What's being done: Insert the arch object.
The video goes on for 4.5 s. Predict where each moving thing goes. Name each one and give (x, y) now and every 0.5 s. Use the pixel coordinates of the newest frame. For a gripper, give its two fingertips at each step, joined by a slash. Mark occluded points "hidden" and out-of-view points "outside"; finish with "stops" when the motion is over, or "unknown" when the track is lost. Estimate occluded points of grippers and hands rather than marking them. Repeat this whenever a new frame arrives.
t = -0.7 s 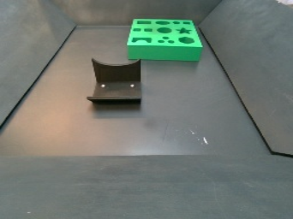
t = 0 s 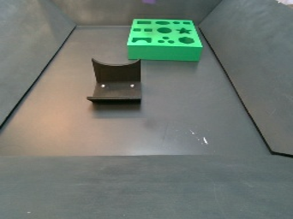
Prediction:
purple arch peg: (148, 0) (143, 0) (139, 0) (140, 2) (141, 10) (141, 14) (141, 18) (145, 24) (148, 28) (149, 29)
green block with shaped holes: (164, 39) (164, 39) (164, 39) (164, 39) (164, 39) (164, 39) (164, 39) (167, 39) (169, 39) (170, 39)
robot gripper: outside outside outside outside outside outside (141, 1)/(141, 0) (145, 11)/(145, 8) (147, 17)/(147, 14) (149, 20)/(148, 16)

